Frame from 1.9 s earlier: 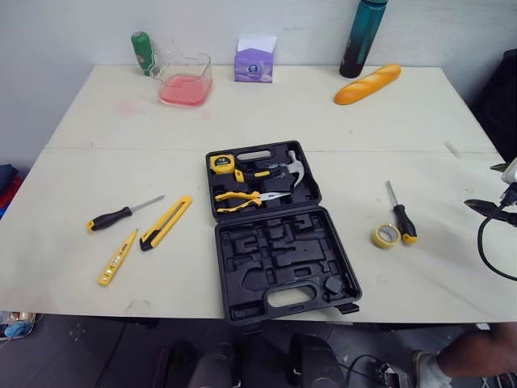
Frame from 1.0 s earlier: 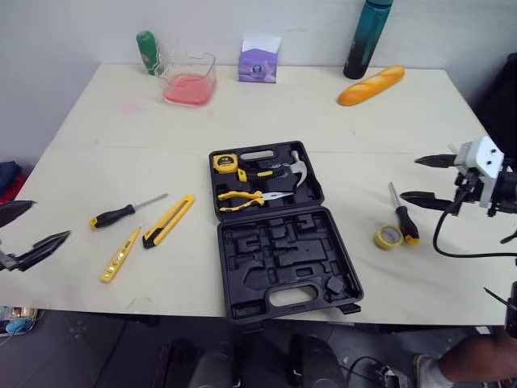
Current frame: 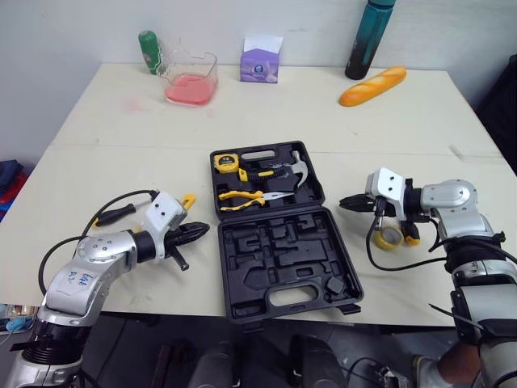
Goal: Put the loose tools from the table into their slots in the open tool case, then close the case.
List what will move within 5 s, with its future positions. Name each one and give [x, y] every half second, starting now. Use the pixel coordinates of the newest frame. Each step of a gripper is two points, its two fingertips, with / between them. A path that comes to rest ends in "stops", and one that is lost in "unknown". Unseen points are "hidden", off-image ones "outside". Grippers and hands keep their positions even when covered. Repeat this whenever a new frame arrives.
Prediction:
left gripper: [208, 225]/[209, 227] [219, 221]/[221, 225] [224, 213]/[225, 217] [227, 209]/[227, 213] outside outside outside outside [66, 207]/[90, 232] [111, 201]/[131, 224] [115, 207]/[132, 227]
right gripper: [339, 201]/[338, 205] [327, 203]/[327, 206] [330, 212]/[330, 216] [360, 212]/[357, 220] [432, 196]/[419, 216] [503, 181]/[480, 211] [474, 184]/[455, 221] [420, 191]/[408, 234] [365, 198]/[362, 248] [347, 207]/[346, 258] [345, 209]/[342, 259]

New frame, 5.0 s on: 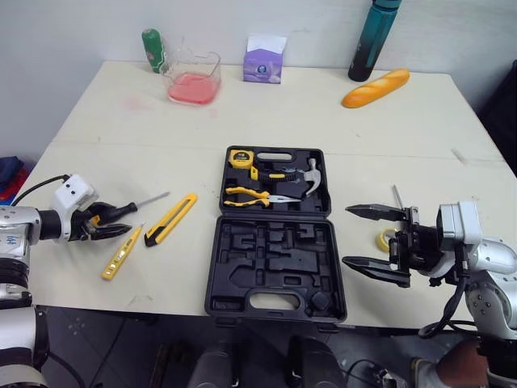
flathead screwdriver: [128, 209] [115, 216] [165, 198] [212, 197] [255, 220] [270, 228] [267, 226] stops
left gripper: [115, 207]/[132, 227] [106, 218]/[115, 230] [157, 199]/[159, 213] [204, 195]/[202, 211] [246, 216]/[242, 229] [261, 223]/[256, 236] [259, 221]/[254, 234] [262, 221]/[256, 234] [264, 220]/[259, 233] [267, 220]/[262, 232] [269, 220]/[265, 229]
right gripper: [345, 209]/[342, 259] [350, 213]/[347, 264] [377, 211]/[369, 258] [393, 212]/[382, 257] [393, 219]/[383, 263] [390, 222]/[380, 265] [385, 222]/[374, 266] [380, 221]/[368, 264] [375, 220]/[362, 263] [371, 219]/[358, 262] [372, 218]/[360, 260]

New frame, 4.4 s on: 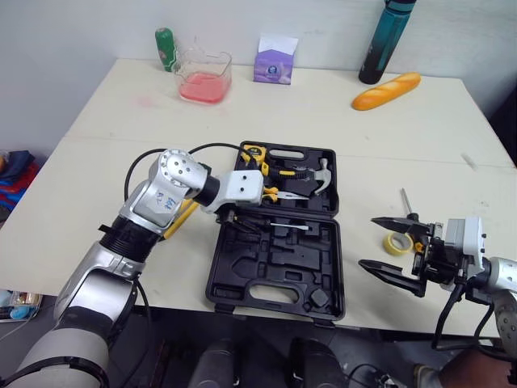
black tool case: [281, 233] [281, 233] [282, 233] [282, 233] [282, 234] [280, 235] [281, 235] [278, 235] [276, 235] [273, 235] [270, 234]
flathead screwdriver: [265, 224] [266, 224] [266, 224] [267, 224] [267, 225] [265, 228] [264, 226] [262, 227] [260, 227] [258, 227] [254, 227]
Phillips screwdriver: [416, 225] [416, 225] [417, 225] [417, 225] [416, 226] [414, 227] [415, 224] [413, 223] [410, 221] [408, 220] [405, 218]
yellow voltage tester pen: hidden hidden hidden [132, 247] [133, 248] [134, 250] [132, 249] [129, 251] [126, 254] [123, 256] [119, 259]
yellow tape roll: [398, 244] [399, 244] [399, 244] [399, 244] [398, 245] [396, 246] [398, 245] [396, 243] [393, 242] [391, 241] [388, 238]
left gripper: [267, 220]/[261, 233] [269, 220]/[265, 230] [271, 220]/[268, 227] [273, 220]/[272, 225] [274, 220]/[273, 225] [266, 218]/[264, 223] [231, 197]/[226, 206] [187, 196]/[191, 212] [143, 195]/[156, 218] [99, 194]/[121, 224] [168, 179]/[183, 222]
right gripper: [371, 219]/[358, 262] [372, 218]/[359, 260] [373, 217]/[361, 258] [374, 216]/[362, 257] [374, 215]/[361, 255] [375, 212]/[360, 252] [389, 208]/[370, 245] [413, 206]/[389, 237] [437, 204]/[409, 228] [461, 202]/[428, 220] [422, 220]/[415, 225]

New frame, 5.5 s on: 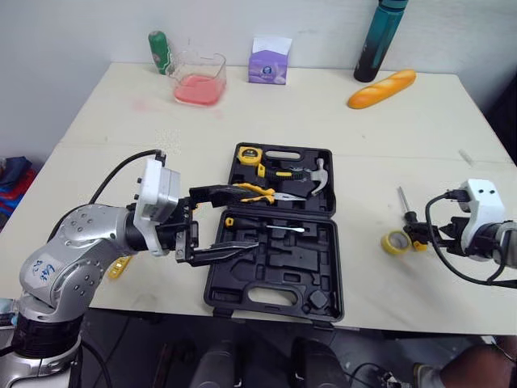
Phillips screwdriver: [413, 222] [415, 224] [423, 223] [418, 200] [386, 196] [343, 214] [301, 232] [291, 238] [287, 239] [292, 241] [292, 241]
left gripper: [258, 192]/[259, 244] [259, 192]/[261, 244] [261, 198]/[262, 250] [256, 208]/[256, 262] [239, 217]/[240, 269] [217, 225]/[222, 273] [194, 233]/[204, 277] [190, 237]/[200, 279] [191, 239]/[202, 283] [192, 238]/[203, 281] [193, 234]/[204, 277]
right gripper: [409, 222]/[402, 229] [410, 226]/[402, 232] [421, 228]/[413, 236] [424, 207]/[414, 217] [395, 201]/[385, 212] [352, 215]/[345, 225] [309, 228]/[305, 239] [298, 234]/[295, 244] [293, 235]/[289, 245] [303, 228]/[296, 255] [297, 232]/[292, 250]

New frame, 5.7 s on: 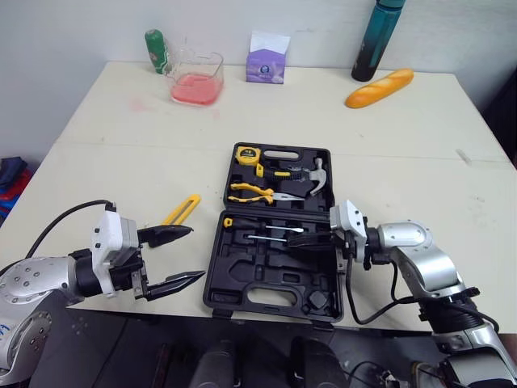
black tool case: [276, 234] [275, 234] [271, 234] [273, 234] [273, 235] [267, 234] [261, 233] [261, 233] [263, 233] [267, 233] [270, 234]
flathead screwdriver: [260, 226] [258, 226] [257, 227] [257, 227] [257, 227] [251, 227] [244, 227] [245, 227] [247, 226] [251, 226] [254, 226]
Phillips screwdriver: [292, 240] [290, 240] [285, 242] [287, 242] [287, 242] [281, 242] [275, 240] [276, 240] [278, 240] [281, 240] [284, 241]
yellow voltage tester pen: [126, 251] [124, 253] [122, 256] [124, 255] [122, 257] [115, 261] [108, 266] [108, 266] [111, 263] [115, 259] [119, 256]
yellow tape roll: hidden hidden hidden [390, 248] [390, 248] [383, 243] [375, 238] [376, 238] [379, 240] [382, 242] [386, 245]
left gripper: [194, 230]/[206, 272] [195, 236]/[208, 279] [193, 234]/[207, 276] [179, 223]/[196, 264] [65, 225]/[96, 255] outside [0, 215]/[32, 234] [30, 234]/[63, 251] [71, 259]/[105, 273] [92, 266]/[125, 279] [100, 263]/[128, 274]
right gripper: [288, 238]/[287, 243] [283, 240]/[282, 246] [278, 237]/[277, 242] [282, 235]/[281, 241] [408, 196]/[388, 215] [503, 172]/[473, 202] [482, 164]/[450, 192] [421, 174]/[400, 210] [359, 194]/[356, 243] [329, 199]/[332, 254] [323, 199]/[323, 253]

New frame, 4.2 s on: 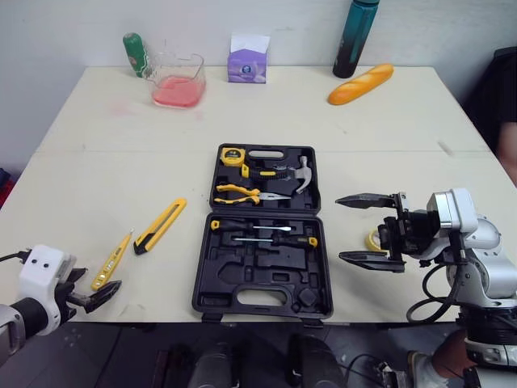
yellow voltage tester pen: [111, 262] [117, 258] [119, 255] [125, 237] [174, 221] [237, 239] [246, 247] stops
yellow tape roll: [380, 240] [384, 244] hidden hidden [385, 244] stops
left gripper: [87, 269]/[122, 281] [95, 265]/[128, 277] [103, 263]/[125, 271] [113, 245]/[124, 252] [159, 222]/[164, 237] [223, 232]/[218, 249] [232, 238]/[227, 253] [234, 238]/[228, 251] [235, 237]/[229, 250] [245, 232]/[233, 252] [248, 227]/[239, 241]
right gripper: [334, 201]/[338, 255] [326, 198]/[327, 253] [324, 203]/[324, 257] [335, 208]/[333, 259] [355, 207]/[350, 256] [366, 214]/[360, 262] [367, 221]/[362, 269] stops

